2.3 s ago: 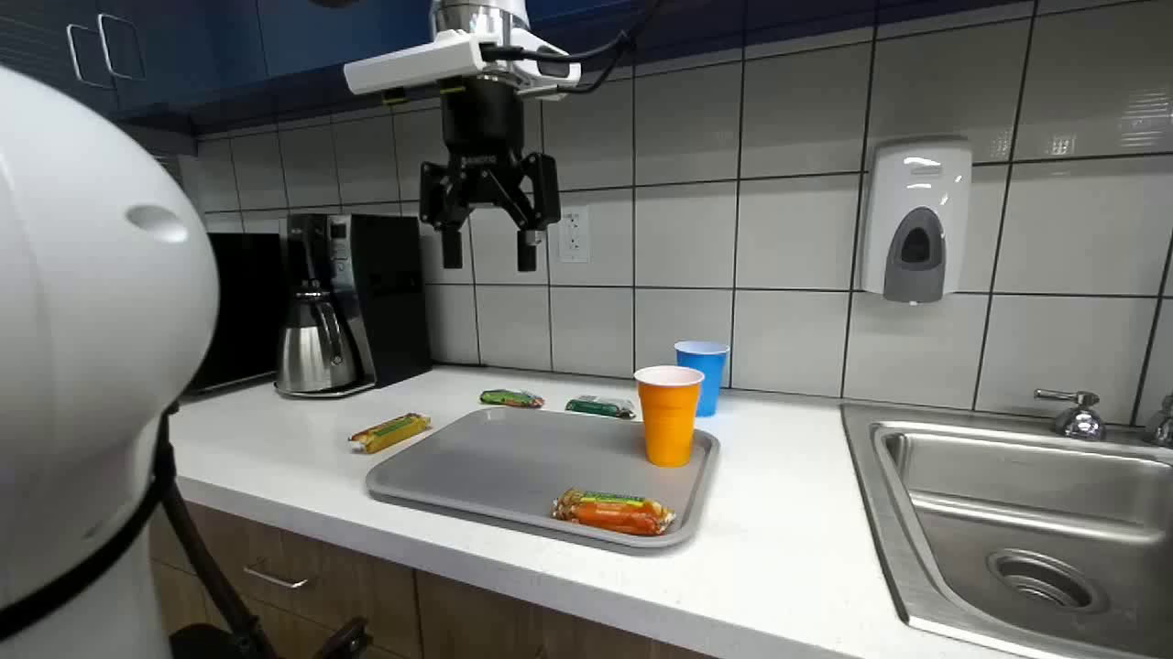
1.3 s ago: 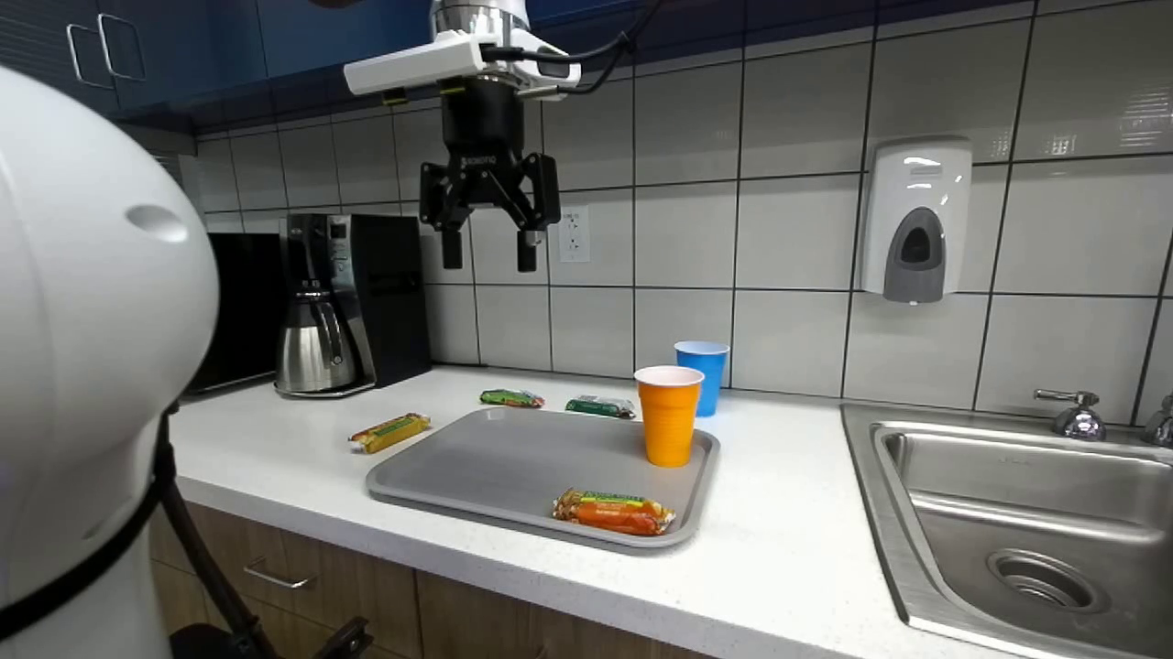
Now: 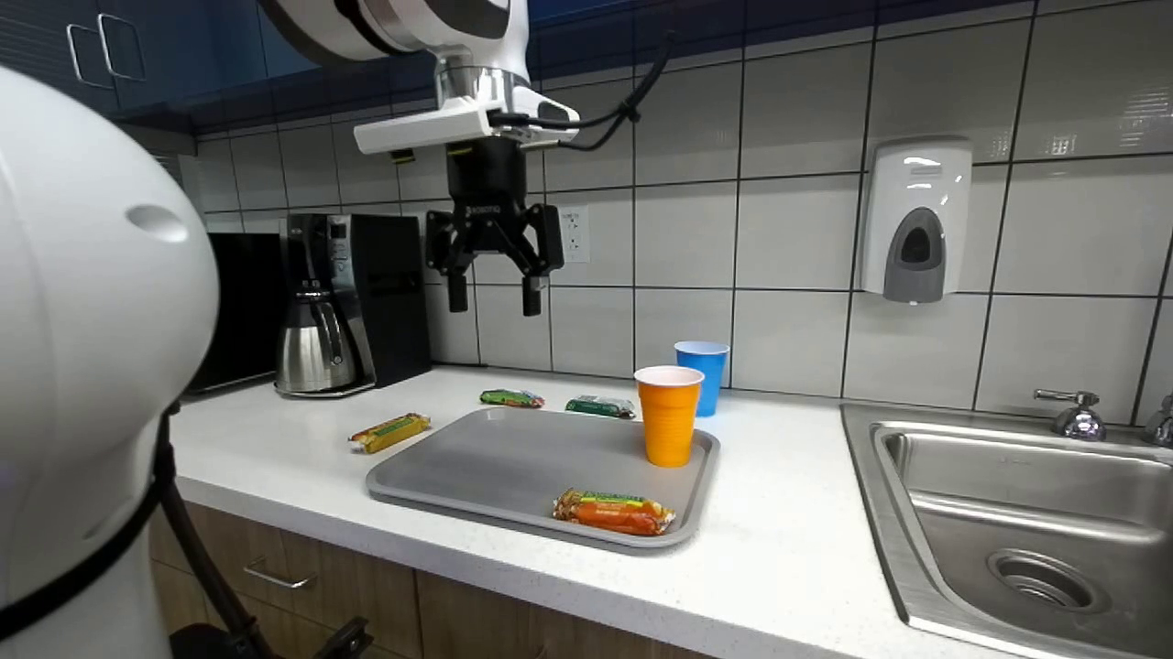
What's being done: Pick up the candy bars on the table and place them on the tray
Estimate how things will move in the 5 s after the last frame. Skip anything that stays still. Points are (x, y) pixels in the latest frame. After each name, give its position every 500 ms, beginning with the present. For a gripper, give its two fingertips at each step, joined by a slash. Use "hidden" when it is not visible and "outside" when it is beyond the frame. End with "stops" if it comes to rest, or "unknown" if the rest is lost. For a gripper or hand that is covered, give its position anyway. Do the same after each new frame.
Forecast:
gripper: (533, 314)/(462, 311) (535, 346)/(467, 343) (537, 373)/(474, 368) (546, 379)/(490, 371) (537, 379)/(482, 372) (523, 374)/(467, 370) (493, 380)/(436, 378) (458, 386)/(400, 383) (425, 392)/(369, 385) (411, 404)/(358, 395) (401, 418)/(348, 409)

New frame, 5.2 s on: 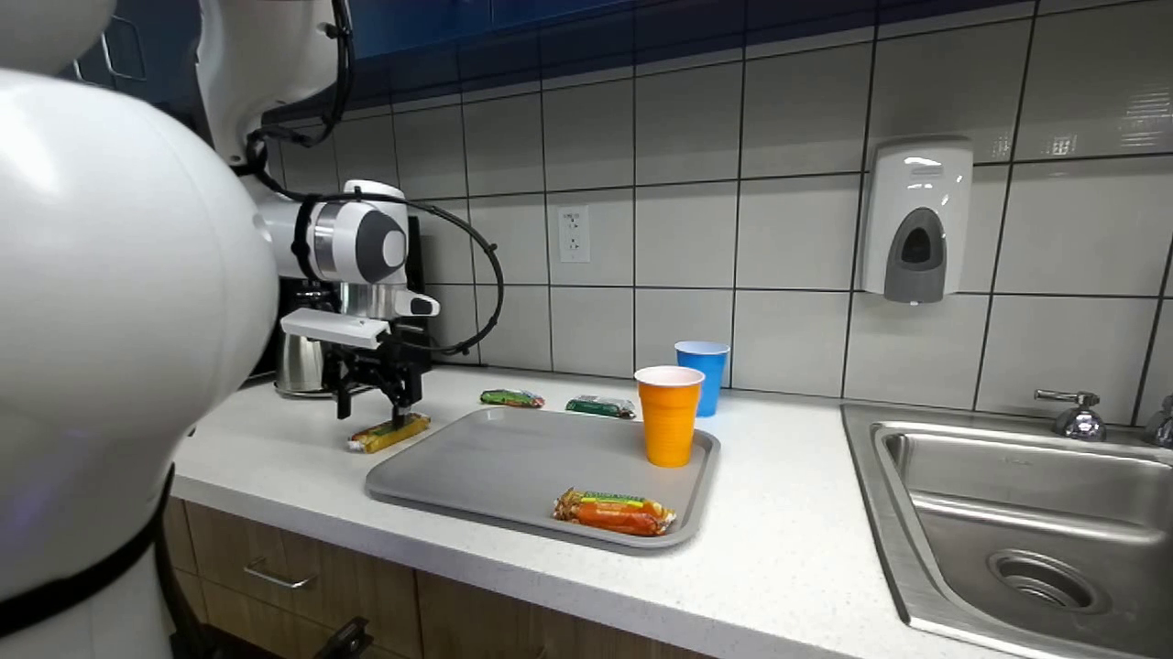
yellow candy bar: (390, 432) (390, 432) (390, 432) (390, 432) (390, 432) (390, 432) (389, 432) (387, 430) (387, 425) (388, 411) (405, 408)
gripper: (398, 425)/(346, 416) (398, 426)/(347, 417) (398, 426)/(347, 417) (398, 427)/(347, 418) (403, 432)/(353, 424) (407, 429)/(360, 422) (406, 428)/(366, 421) (402, 430)/(381, 427) (401, 425)/(380, 422) (402, 409)/(381, 406) (418, 408)/(397, 405)

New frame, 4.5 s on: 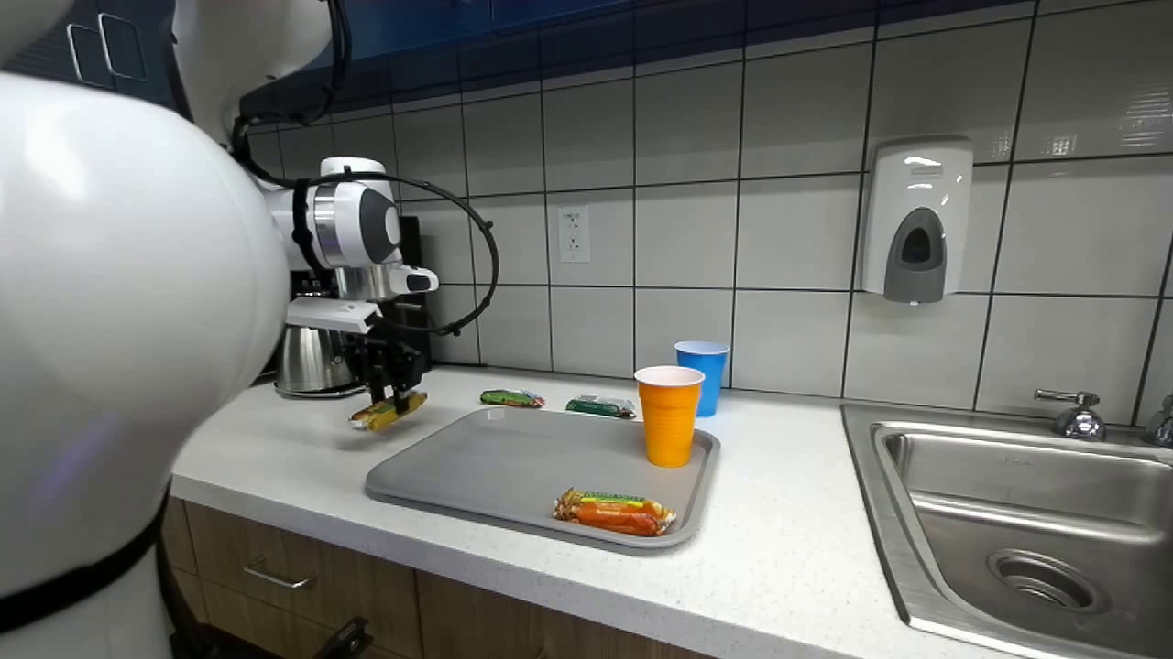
yellow candy bar: (388, 410) (406, 408) (419, 424) (432, 441) (438, 451) stops
gripper: (402, 409)/(381, 406) (420, 408)/(398, 405) (436, 424)/(414, 420) (449, 443)/(428, 439) (455, 450)/(433, 445) (468, 445)/(422, 435) (471, 432)/(425, 423) (502, 407)/(459, 397) (536, 392)/(492, 381) (536, 393)/(493, 383) (554, 387)/(513, 376)

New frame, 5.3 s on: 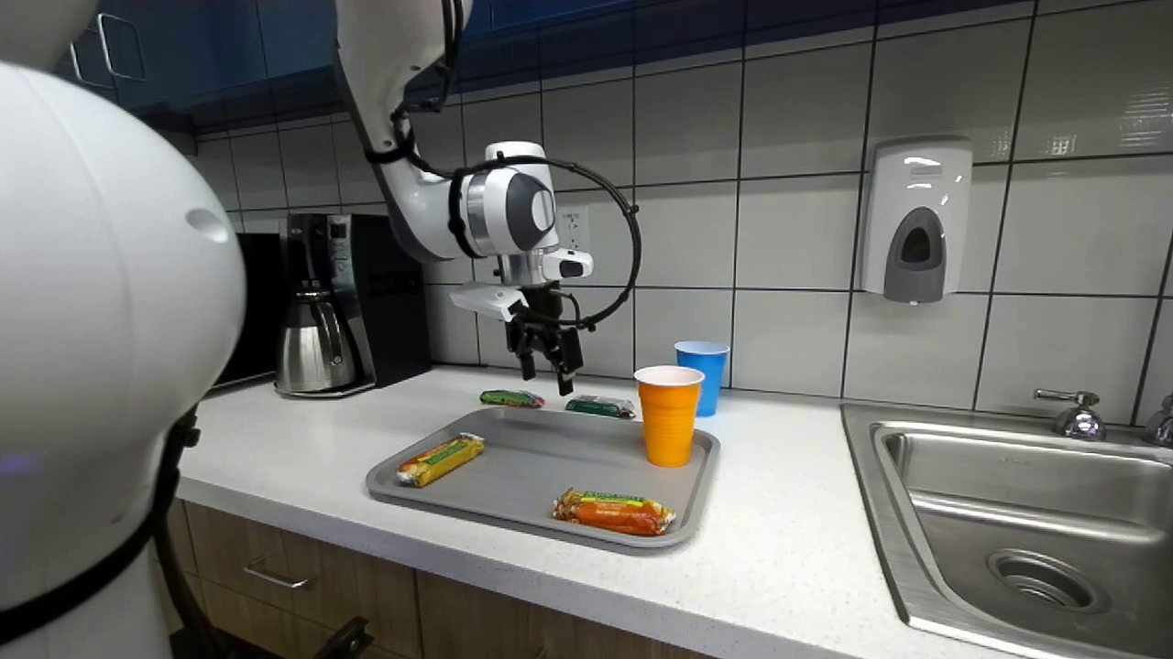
dark green candy bar: (599, 406) (599, 406) (599, 406) (599, 406) (599, 406) (599, 406) (599, 406) (601, 406) (601, 404) (600, 394) (598, 380)
gripper: (566, 392)/(529, 379) (578, 393)/(550, 378) (582, 395)/(563, 377) (587, 391)/(577, 374) (599, 399)/(595, 380) (598, 405)/(599, 386) (597, 409)/(601, 389) (598, 412)/(601, 396) (599, 410)/(601, 400) (599, 405)/(600, 396) (599, 386)/(598, 377)

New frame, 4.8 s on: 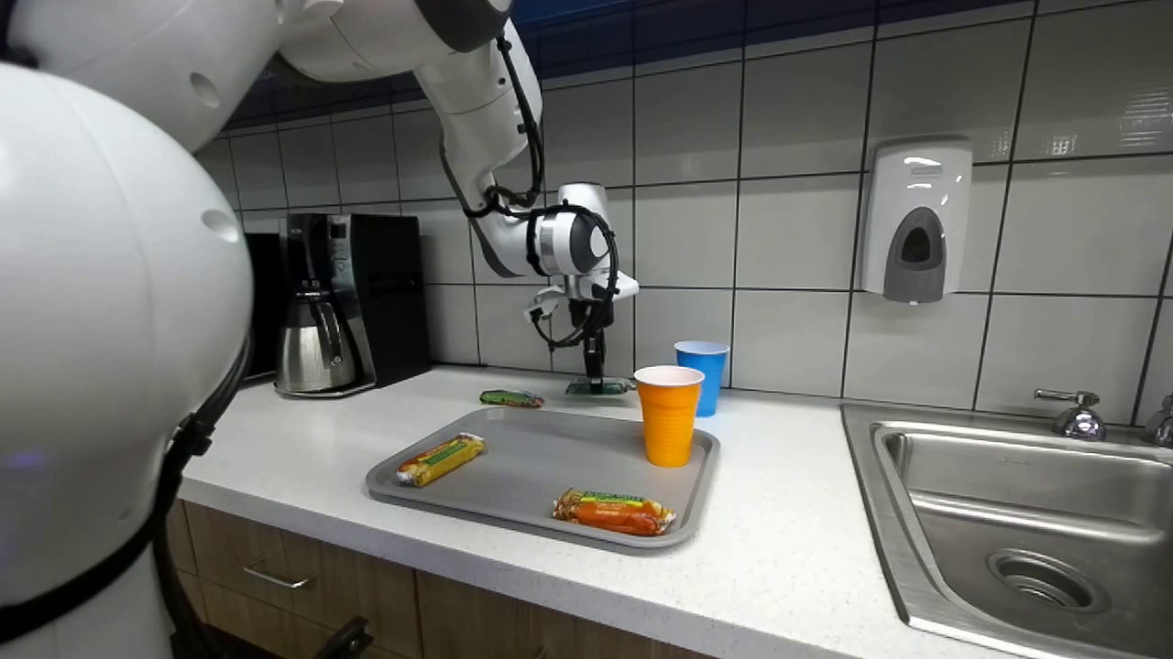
dark green candy bar: (599, 386) (597, 376) (592, 388) (584, 402) (580, 422) (581, 433) stops
gripper: (599, 394)/(599, 385) (598, 381)/(595, 372) (592, 395)/(589, 387) (584, 408)/(581, 399) (579, 432)/(576, 423) (582, 440)/(578, 430) (587, 435)/(578, 418) (576, 420)/(567, 403) (562, 394)/(552, 377) (537, 391)/(528, 374) (519, 390)/(514, 371)

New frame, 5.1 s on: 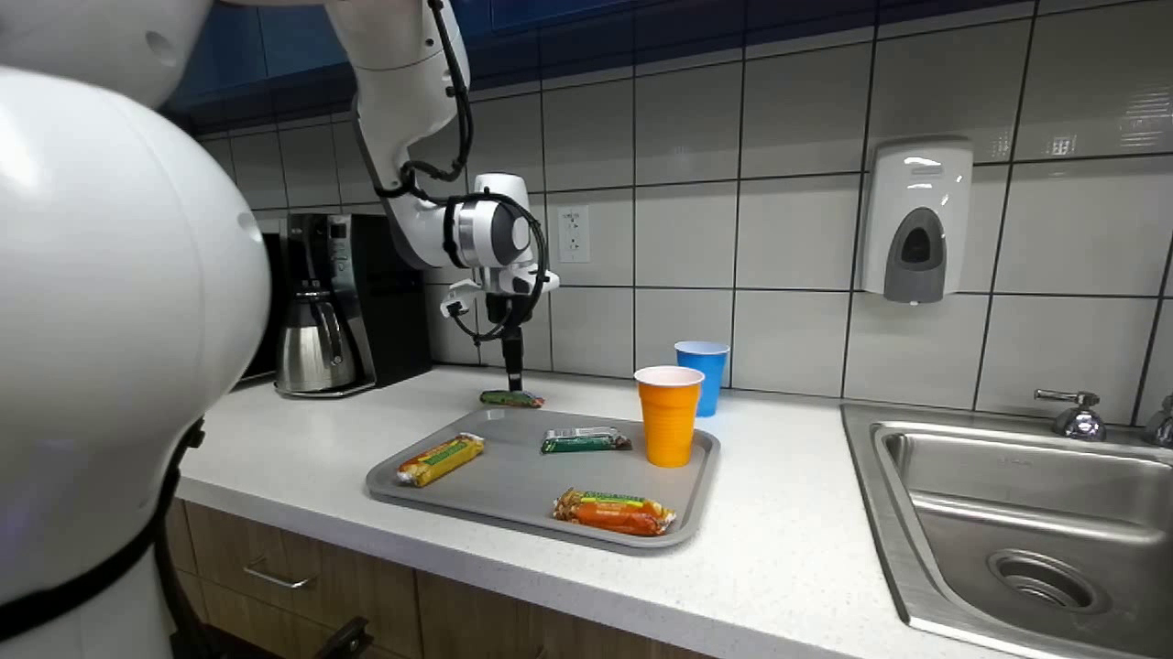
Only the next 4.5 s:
gripper: (518, 389)/(513, 370) (511, 387)/(509, 369) (507, 386)/(507, 367) (507, 386)/(507, 367) (507, 386)/(507, 368) (508, 388)/(507, 369) (505, 392)/(507, 373) (497, 404)/(504, 385) stops

